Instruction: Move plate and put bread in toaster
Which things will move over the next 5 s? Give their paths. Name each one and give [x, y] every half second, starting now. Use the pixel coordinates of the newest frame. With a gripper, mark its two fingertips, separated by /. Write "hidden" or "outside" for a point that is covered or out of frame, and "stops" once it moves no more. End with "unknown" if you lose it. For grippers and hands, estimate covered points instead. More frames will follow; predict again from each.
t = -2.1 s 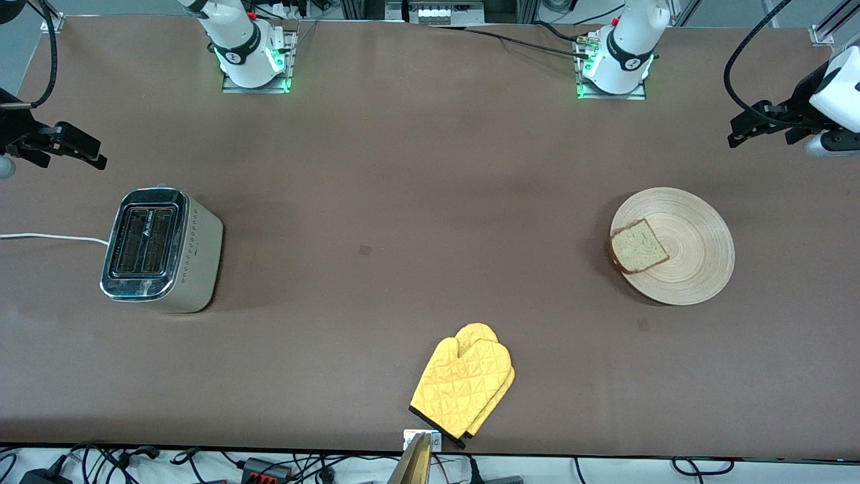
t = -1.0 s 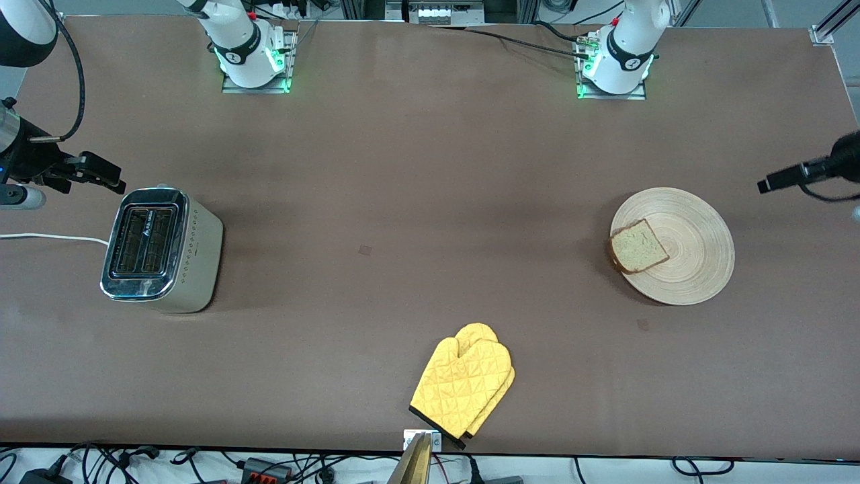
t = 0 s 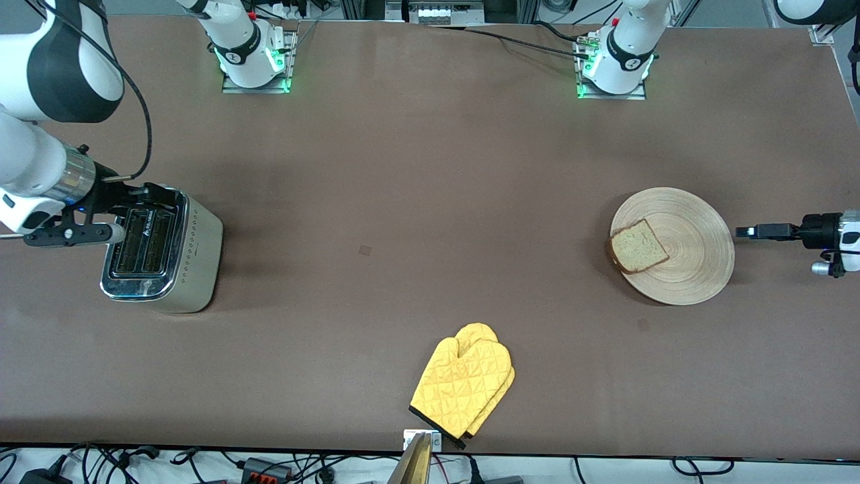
round wooden plate: [672, 246] [672, 246] [672, 246] [667, 247] [647, 247] [613, 252] [556, 265] [468, 268] [410, 252] [379, 247] [376, 253]
slice of bread: [638, 247] [638, 247] [638, 247] [632, 251] [611, 250] [577, 252] [517, 264] [426, 267] [369, 250] [339, 246] [337, 251]
robot's left gripper: [737, 233]/[749, 235] [720, 232]/[731, 234] [707, 235]/[713, 236] [705, 233]/[706, 233] [695, 235]/[695, 236] [662, 236]/[661, 237] [605, 257]/[605, 258] [510, 259]/[511, 260] [459, 238]/[460, 238] [428, 237]/[430, 237] [418, 242]/[420, 243]
robot's right gripper: [125, 211]/[171, 208] [130, 215]/[177, 214] [145, 216]/[193, 216] [148, 214]/[195, 214] [151, 214]/[199, 213] [147, 216]/[195, 215] [139, 213]/[187, 213] [133, 213]/[181, 214] stops

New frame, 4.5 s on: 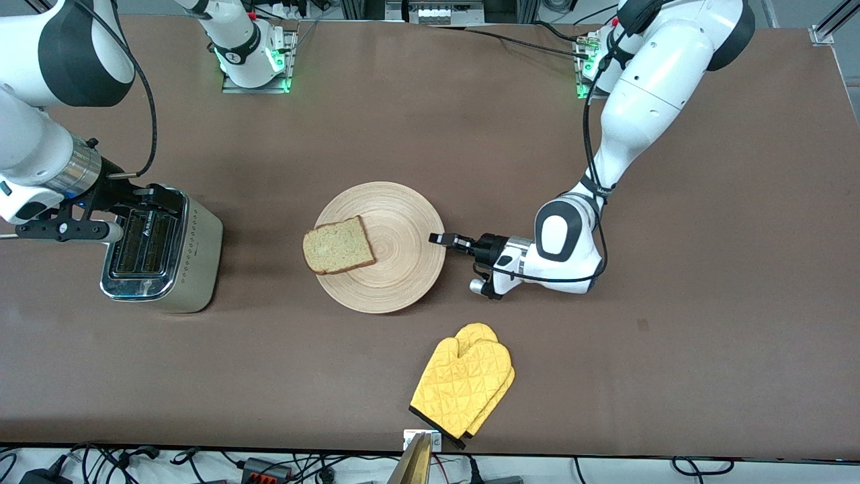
round wooden plate: [379, 247] [376, 253] [373, 259] stops
robot's left gripper: [429, 237]/[430, 238] [418, 242]/[420, 243] [409, 243]/[415, 246] [448, 251]/[455, 255] [516, 248]/[524, 254] [635, 240]/[650, 251] [732, 220]/[771, 239] [779, 194]/[828, 213] [768, 199]/[822, 215] [765, 164]/[821, 167] [754, 151]/[807, 153]
robot's right gripper: [128, 212]/[176, 213] [127, 212]/[175, 214] [126, 212]/[173, 214] [129, 213]/[177, 215] [171, 225]/[211, 226] [240, 239]/[268, 240] [270, 252]/[295, 253] [278, 261]/[302, 260] [294, 261]/[316, 260] [302, 260]/[313, 260] [307, 261]/[309, 261]

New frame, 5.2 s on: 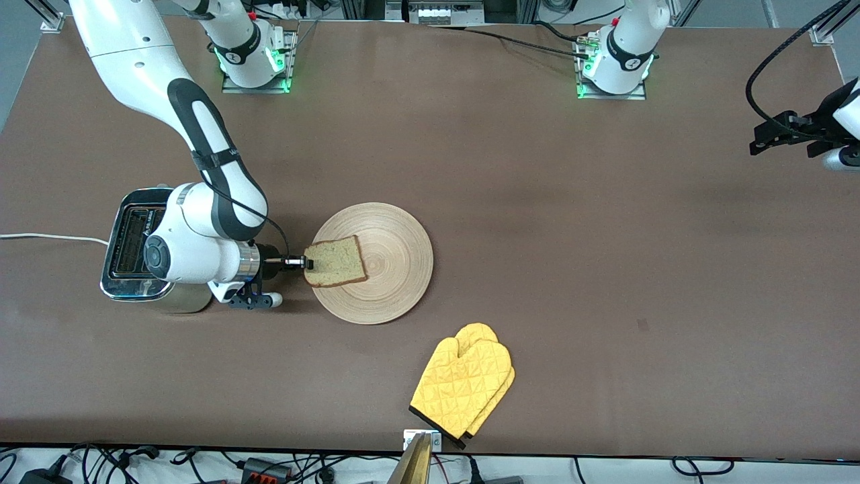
slice of bread: [336, 262] [320, 264] [234, 241] [147, 218] [128, 219] [129, 228] [134, 235] [140, 243] [142, 244] [146, 242] [148, 240]
robot's right gripper: [306, 262]/[309, 262] [292, 259]/[294, 259] [177, 221]/[181, 221] [97, 200]/[102, 201] [89, 212]/[94, 212] [96, 221]/[101, 221] [101, 232]/[106, 233] [111, 235]/[116, 235] [116, 237]/[121, 238] [111, 237]/[134, 240] [80, 230]/[137, 238]

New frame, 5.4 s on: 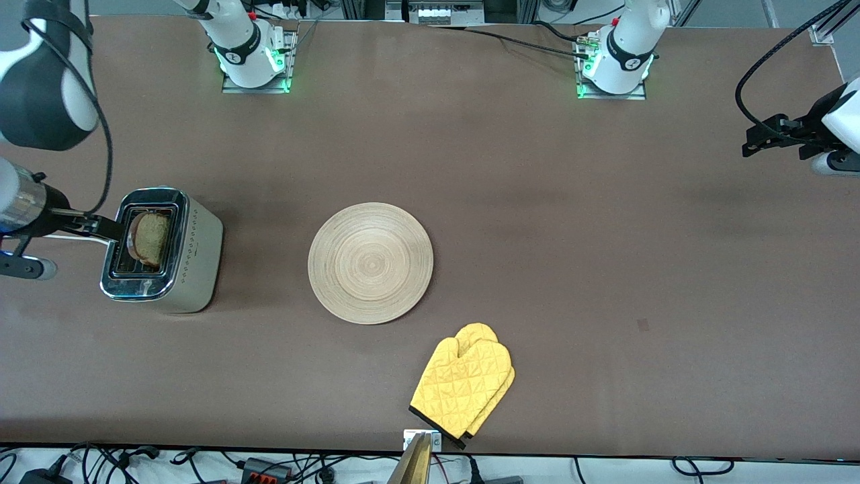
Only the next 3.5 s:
robot's right gripper: [60, 223]/[116, 234] [69, 220]/[119, 228] [50, 222]/[102, 229] [34, 215]/[87, 220] [55, 179]/[105, 182] [53, 168]/[104, 170] stops

